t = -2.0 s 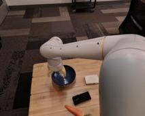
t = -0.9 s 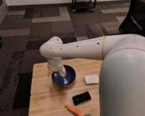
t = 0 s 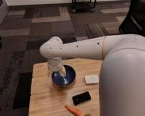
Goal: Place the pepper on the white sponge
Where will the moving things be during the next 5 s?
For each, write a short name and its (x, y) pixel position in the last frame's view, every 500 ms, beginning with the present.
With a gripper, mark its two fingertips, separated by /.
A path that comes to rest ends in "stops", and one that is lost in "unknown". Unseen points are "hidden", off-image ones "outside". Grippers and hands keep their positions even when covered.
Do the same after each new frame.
robot's right gripper: (51, 76)/(65, 75) (51, 76)/(65, 75) (52, 80)/(66, 77) (57, 89)/(71, 83) (60, 94)/(73, 85) (60, 96)/(73, 87) (64, 103)/(76, 93) (70, 112)/(79, 99) (72, 113)/(81, 99) (72, 113)/(81, 100) outside/(82, 102)

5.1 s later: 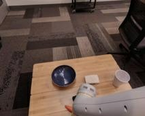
orange pepper: (75, 111) (75, 111) (78, 106) (81, 101) (84, 96) (87, 93) (90, 91) (94, 77) (94, 75) hidden hidden
robot's right gripper: outside/(82, 102) outside/(83, 105) outside/(81, 109) (80, 111)/(80, 110) (90, 97)/(91, 96) (90, 97)/(90, 96) (94, 91)/(95, 90) (96, 78)/(96, 77) (96, 78)/(97, 77) (96, 78)/(97, 77) (97, 76)/(97, 75)

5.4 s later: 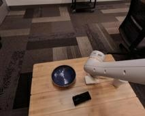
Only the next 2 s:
robot's right gripper: (96, 76)/(97, 75) (95, 77)/(96, 76) (96, 80)/(96, 80) (95, 79)/(95, 79) (92, 84)/(99, 74)

